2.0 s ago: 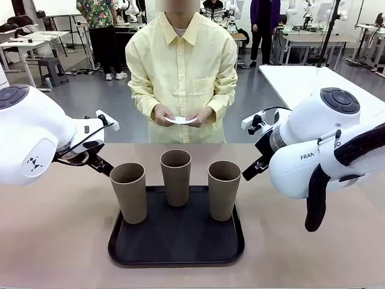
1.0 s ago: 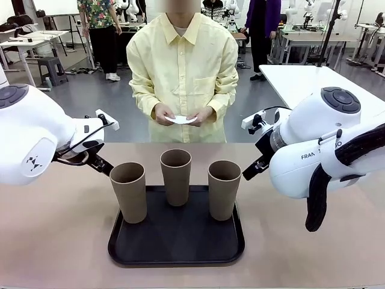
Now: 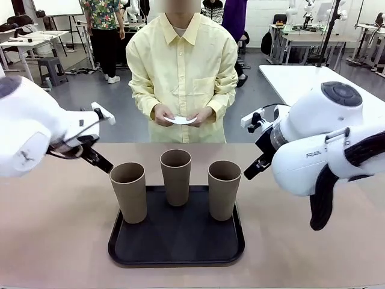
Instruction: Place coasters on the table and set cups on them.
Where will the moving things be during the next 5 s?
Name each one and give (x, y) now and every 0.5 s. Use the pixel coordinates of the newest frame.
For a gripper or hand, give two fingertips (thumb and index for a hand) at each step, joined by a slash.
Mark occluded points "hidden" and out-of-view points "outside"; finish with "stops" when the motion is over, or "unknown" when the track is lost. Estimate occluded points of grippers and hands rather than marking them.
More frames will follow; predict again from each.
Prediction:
white paper coaster: (177, 120) (177, 120) (177, 120) (177, 120) (177, 120) (177, 119) (168, 123) (124, 142) (79, 160) (79, 173) (79, 173)
white paper coaster: (185, 121) (185, 121) (185, 121) (185, 121) (185, 120) (185, 120) (186, 120) (188, 120) (191, 120) (194, 120) (188, 120)
white paper coaster: (182, 120) (182, 120) (182, 120) (182, 120) (182, 120) (182, 119) (183, 119) (185, 120) (187, 120) (191, 120) (184, 120)
hand on the left: (174, 119)/(173, 123) (175, 119)/(174, 123) (175, 119)/(174, 123) (175, 119)/(174, 123) (175, 118)/(175, 123) (175, 118)/(176, 122) (166, 121)/(166, 125) (120, 138)/(116, 139) (75, 154)/(66, 152) (74, 168)/(67, 166) (119, 142)/(113, 143)
hand on the right: (187, 119)/(187, 124) (187, 119)/(186, 124) (187, 119)/(185, 125) (187, 119)/(184, 124) (188, 118)/(183, 123) (188, 118)/(182, 123) (189, 117)/(182, 122) (191, 118)/(184, 123) (194, 118)/(187, 123) (197, 118)/(191, 123) (191, 119)/(184, 123)
robot's left gripper: (111, 172)/(92, 158) (75, 154)/(53, 135) (69, 161)/(48, 143) (37, 125)/(30, 130) (6, 160)/(8, 176) (1, 156)/(2, 176) stops
robot's right gripper: (267, 161)/(247, 176) (304, 150)/(281, 168) (315, 156)/(292, 174) (333, 155)/(322, 150) (362, 182)/(365, 165) (377, 201)/(379, 182) (374, 198)/(377, 180) (378, 200)/(380, 181) stops

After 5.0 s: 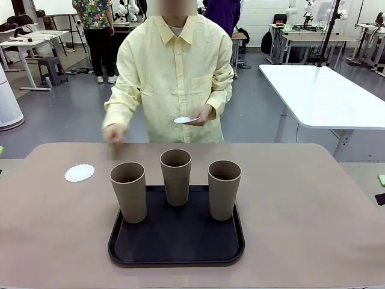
white paper coaster: (188, 120) (176, 121) (174, 121) (177, 121) (183, 121) stops
white paper coaster: (184, 120) (172, 121) (170, 121) (173, 120) (178, 120) stops
hand on the left: (119, 142)/(113, 143) (167, 120)/(169, 125) (166, 121)/(168, 125) (169, 120)/(170, 124) (174, 119)/(174, 124) stops
hand on the right: (191, 119)/(184, 123) (179, 119)/(173, 124) (177, 120)/(172, 124) (180, 119)/(176, 124) (185, 119)/(182, 124) (188, 119)/(185, 124) (189, 120)/(187, 125) (189, 120)/(188, 126) (189, 121)/(188, 126) (188, 120)/(184, 125) (188, 119)/(184, 125)
robot's left gripper: (1, 154)/(1, 175) (1, 154)/(1, 175) (3, 166)/(6, 171) (42, 161)/(49, 144) (69, 171)/(77, 152) (70, 171)/(78, 152) (78, 172)/(87, 150) (83, 186)/(94, 164) (97, 193)/(107, 175) (100, 197)/(111, 177) (100, 198)/(112, 178)

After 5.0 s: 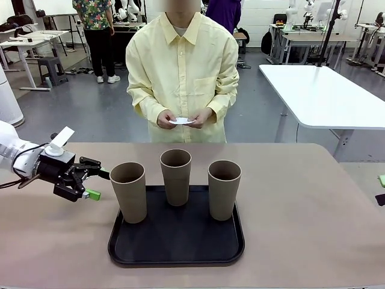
brown cup: (129, 192) (129, 192) (129, 192) (129, 192) (129, 192) (130, 191) (129, 186) (121, 167) (108, 143) (84, 130) (60, 118)
robot's left gripper: (100, 198)/(112, 178) (105, 199)/(116, 178) (111, 202)/(122, 180) (117, 204)/(129, 183) (123, 209)/(136, 188) (136, 205)/(142, 194) (133, 203)/(140, 191) (123, 184)/(132, 165) (116, 165)/(125, 145) (110, 162)/(119, 144) (67, 134)/(71, 120)

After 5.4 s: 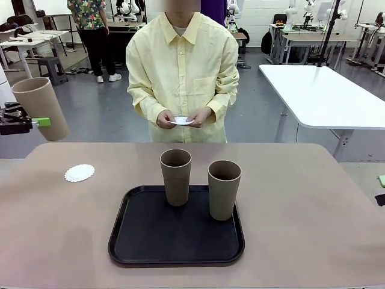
brown cup: (42, 108) (40, 106) (43, 111) (56, 125) (61, 132) (66, 140) (67, 146) (69, 150) (70, 153) stops
robot's left gripper: (50, 122)/(50, 109) (49, 118)/(48, 107) (49, 118)/(47, 107) (63, 138)/(62, 126) (68, 144)/(67, 133) (72, 152)/(72, 141) (74, 158)/(74, 147) (75, 162)/(75, 151) (76, 165)/(77, 154) (75, 168)/(77, 155) (74, 170)/(76, 156)

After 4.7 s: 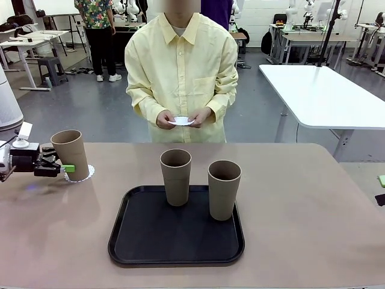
robot's left gripper: (75, 169)/(77, 155) (73, 171)/(75, 157) (69, 175)/(71, 161) (46, 178)/(47, 162) (21, 180)/(28, 158) (3, 174)/(17, 146) (5, 170)/(18, 142) (4, 171)/(18, 143) (5, 168)/(16, 141) outside (4, 160)/outside

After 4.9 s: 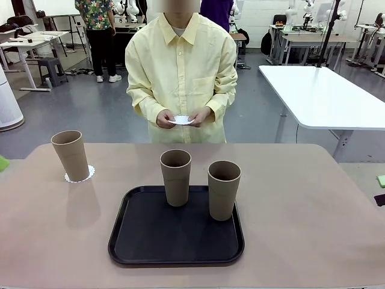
white paper coaster: (183, 120) (183, 120) (183, 121) (182, 122) (182, 122) (192, 122) (247, 144) (268, 160) (289, 176) stops
white paper coaster: (179, 120) (179, 120) (178, 120) (178, 120) (178, 120) (177, 120) (177, 120) (175, 120) (174, 120) (174, 120) (165, 120)
hand on the left: (174, 120)/(175, 125) (174, 120)/(175, 125) (174, 120)/(174, 125) (173, 120)/(174, 125) (173, 120)/(174, 125) (171, 119)/(173, 124) (170, 117)/(174, 123) (168, 118)/(172, 124) (167, 118)/(171, 124) (167, 118)/(171, 123) (158, 119)/(161, 124)
hand on the right: (188, 119)/(187, 125) (188, 119)/(187, 125) (188, 120)/(187, 125) (188, 120)/(187, 125) (188, 120)/(187, 125) (199, 120)/(194, 126) (251, 141)/(260, 142) (268, 151)/(277, 149) (285, 161)/(295, 157) (194, 120)/(186, 127) (173, 122)/(169, 126)
robot's left gripper: (3, 168)/outside (1, 139)/(7, 151) outside outside stops
robot's right gripper: (377, 201)/(379, 182) (378, 201)/(380, 182) (378, 201)/(380, 182) (378, 201)/(380, 182) (378, 201)/(380, 182) (378, 201)/(380, 182) (378, 201)/(380, 182) (378, 201)/(380, 182) (378, 201)/(380, 182) (378, 201)/(380, 182) (372, 179)/(371, 167)

